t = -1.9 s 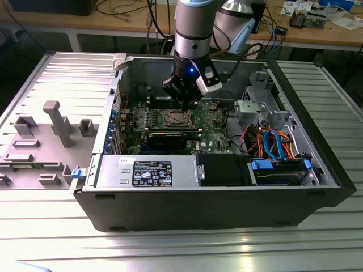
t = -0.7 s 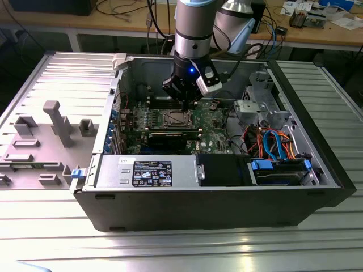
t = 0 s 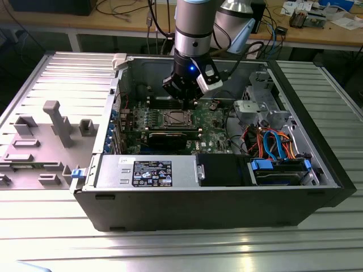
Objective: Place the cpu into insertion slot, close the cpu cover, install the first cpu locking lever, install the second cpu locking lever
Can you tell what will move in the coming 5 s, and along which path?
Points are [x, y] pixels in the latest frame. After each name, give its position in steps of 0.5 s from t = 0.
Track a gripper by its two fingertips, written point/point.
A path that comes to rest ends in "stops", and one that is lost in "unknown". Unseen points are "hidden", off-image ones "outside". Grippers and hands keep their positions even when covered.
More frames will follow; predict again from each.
gripper: [185, 112]/[185, 112] [185, 114]/[185, 114] [185, 115]/[185, 115] [184, 119]/[184, 119] [184, 119]/[183, 119] [183, 119]/[183, 119] stops

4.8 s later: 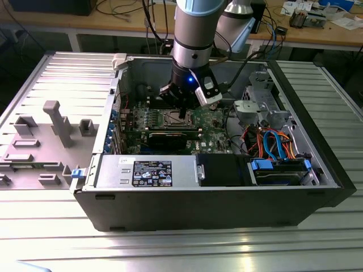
gripper: [182, 120]/[182, 120] [179, 122]/[179, 122] [176, 123]/[176, 123] [176, 123]/[176, 123] [176, 123]/[176, 123] [175, 123]/[175, 123] [172, 125]/[172, 125] [171, 126]/[171, 126] stops

